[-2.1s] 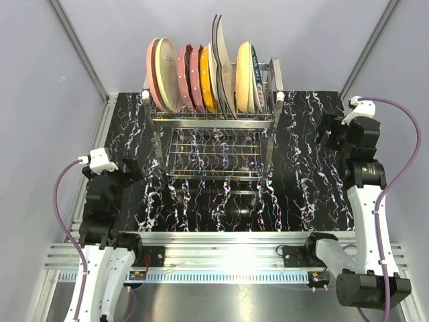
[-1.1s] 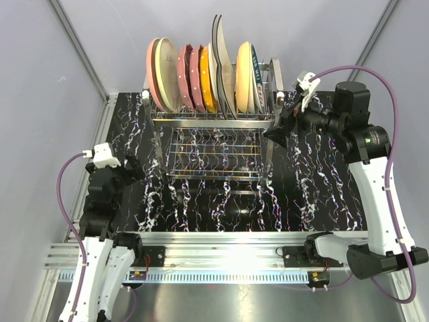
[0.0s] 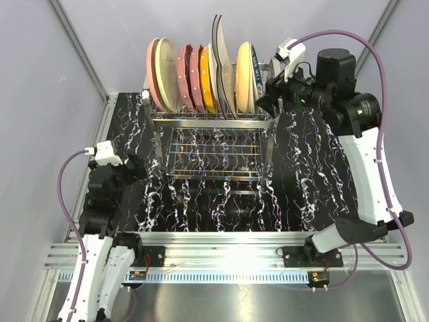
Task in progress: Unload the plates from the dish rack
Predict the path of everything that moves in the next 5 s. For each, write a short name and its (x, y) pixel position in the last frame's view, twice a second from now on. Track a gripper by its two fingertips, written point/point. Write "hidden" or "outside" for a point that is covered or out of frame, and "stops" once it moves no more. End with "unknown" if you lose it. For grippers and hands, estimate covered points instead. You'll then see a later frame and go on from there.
white plate with green lettered rim: (257, 78) (257, 78) (257, 78) (258, 78) (259, 77) (259, 70) (259, 63) (274, 50) (303, 36) (312, 61) (319, 92)
robot's right gripper: (257, 102)/(271, 88) (259, 98)/(269, 90) (257, 99)/(266, 91) (254, 99)/(262, 92) (253, 94)/(254, 94) (259, 92)/(259, 92) (260, 81)/(260, 81) (264, 68)/(264, 68) (296, 60)/(296, 60) (324, 108)/(324, 108) (319, 125)/(319, 125)

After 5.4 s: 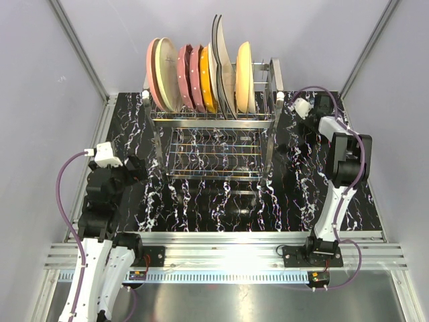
robot's left gripper: (119, 165)/(143, 160) (119, 165)/(143, 160) (119, 166)/(143, 160) (122, 169)/(146, 163) (129, 171)/(151, 166) (137, 170)/(158, 166) (139, 160)/(157, 161) (145, 144)/(160, 145) (211, 150)/(229, 164) (261, 124)/(289, 135) (258, 104)/(280, 109)
robot's right gripper: (320, 127)/(320, 127) (319, 129)/(324, 123) (315, 141)/(328, 126) (306, 137)/(326, 123) (293, 144)/(311, 130) (275, 144)/(287, 127) (267, 139)/(279, 121) (280, 130)/(299, 113) (287, 134)/(308, 122) (293, 137)/(317, 126) (291, 138)/(314, 126)

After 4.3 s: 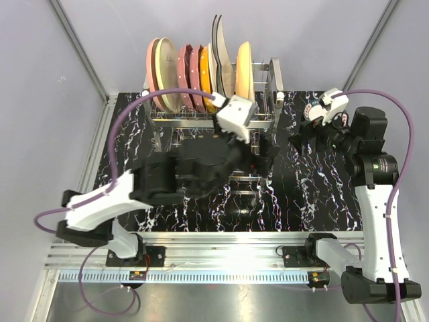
cream round plate: (250, 79) (250, 79) (250, 79) (250, 79) (250, 79) (251, 77) (251, 76) (258, 58) (277, 39) (300, 96) (323, 158)
robot's left gripper: (250, 134)/(278, 146) (258, 107)/(281, 111) (243, 105)/(269, 114) (145, 128)/(172, 137) (127, 141)/(156, 145) (127, 145)/(155, 148) (128, 149)/(155, 151) (128, 150)/(154, 151) (125, 152)/(151, 154) (134, 155)/(160, 157) (150, 160)/(176, 164)
robot's right gripper: (290, 137)/(313, 126) (293, 137)/(316, 126) (289, 126)/(308, 107) (264, 106)/(274, 95) (253, 102)/(262, 92) (247, 103)/(255, 95) (247, 97)/(247, 97) (251, 80)/(251, 80) (266, 71)/(266, 71) (309, 111)/(309, 111) (313, 177)/(313, 177)

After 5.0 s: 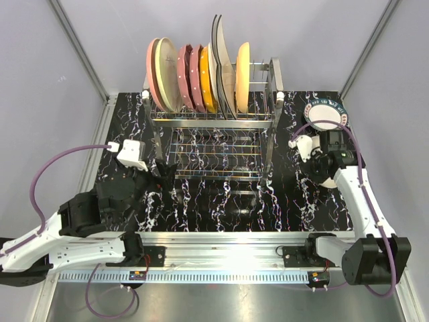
cream round plate: (325, 163) (326, 170) stops
pale orange round plate: (243, 77) (243, 77) (243, 77) (243, 77) (243, 77) (243, 77) (243, 77) (243, 77) (243, 77) (245, 67) (265, 39)
robot's left gripper: (150, 160)/(176, 164) (152, 164)/(177, 169) (161, 168)/(185, 173) (173, 175)/(196, 179) (170, 177)/(194, 180) (137, 166)/(162, 162) (126, 169)/(150, 161) stops
robot's right gripper: (313, 178)/(313, 178) (315, 187)/(315, 187) (310, 195)/(318, 187) (309, 177)/(330, 163) (304, 149)/(329, 134) (287, 130)/(305, 113) (262, 121)/(276, 102) (245, 101)/(259, 88) (240, 90)/(243, 88) (241, 79)/(241, 79) (258, 61)/(258, 61)

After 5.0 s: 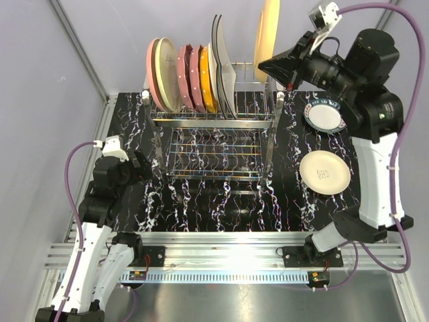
pale orange round plate: (267, 37) (315, 91) (330, 142) (327, 165) (326, 170) stops
robot's left gripper: (126, 168)/(150, 163) (127, 168)/(151, 163) (129, 166)/(152, 162) (129, 166)/(153, 163) (129, 166)/(153, 163) (130, 166)/(154, 162) (136, 156)/(159, 153) (162, 162)/(185, 163) (183, 169)/(207, 176) (211, 175)/(235, 189) (236, 158)/(264, 174)
robot's right gripper: (261, 63)/(261, 63) (311, 111)/(311, 111) (315, 160)/(315, 160) (313, 175)/(313, 175) (313, 181)/(318, 177) (302, 176)/(321, 164) (285, 169)/(303, 158) stops

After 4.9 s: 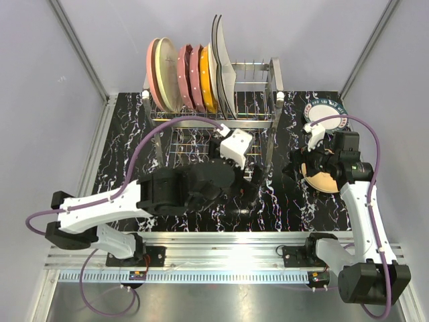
robot's left gripper: (235, 160)/(263, 177) (246, 119)/(280, 128) (235, 108)/(270, 111) (226, 100)/(258, 97) (226, 100)/(256, 96) (223, 102)/(252, 97) (224, 98)/(247, 93) (223, 99)/(246, 93) (223, 101)/(248, 96) (221, 99)/(244, 94) (221, 98)/(241, 91)

